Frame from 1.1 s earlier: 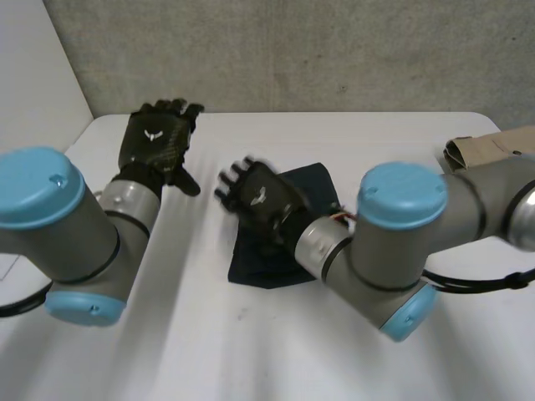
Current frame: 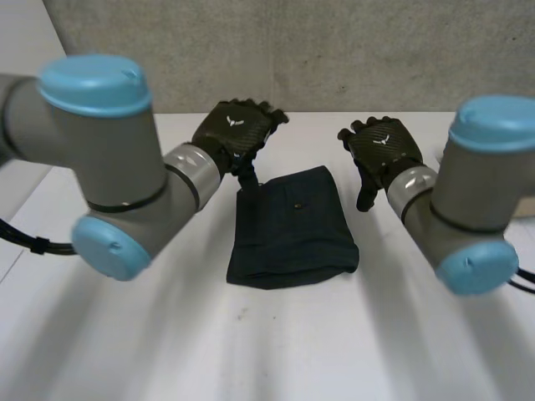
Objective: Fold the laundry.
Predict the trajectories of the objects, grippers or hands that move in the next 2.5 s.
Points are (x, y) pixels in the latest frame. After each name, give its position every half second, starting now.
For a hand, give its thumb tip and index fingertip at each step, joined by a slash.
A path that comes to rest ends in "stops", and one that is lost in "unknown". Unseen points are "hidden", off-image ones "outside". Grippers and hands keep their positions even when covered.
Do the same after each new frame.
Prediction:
dark folded shorts: (290, 229) (289, 228) (299, 216) (371, 155) (477, 67) (508, 130)
left black-gloved robot hand: (253, 195)/(286, 119) (252, 205)/(298, 121) (252, 207)/(298, 123) (253, 207)/(299, 122) (254, 207)/(299, 121) (255, 213)/(299, 128)
right black-gloved robot hand: (363, 208)/(340, 135) (323, 265)/(305, 188) (318, 248)/(301, 187) outside outside outside

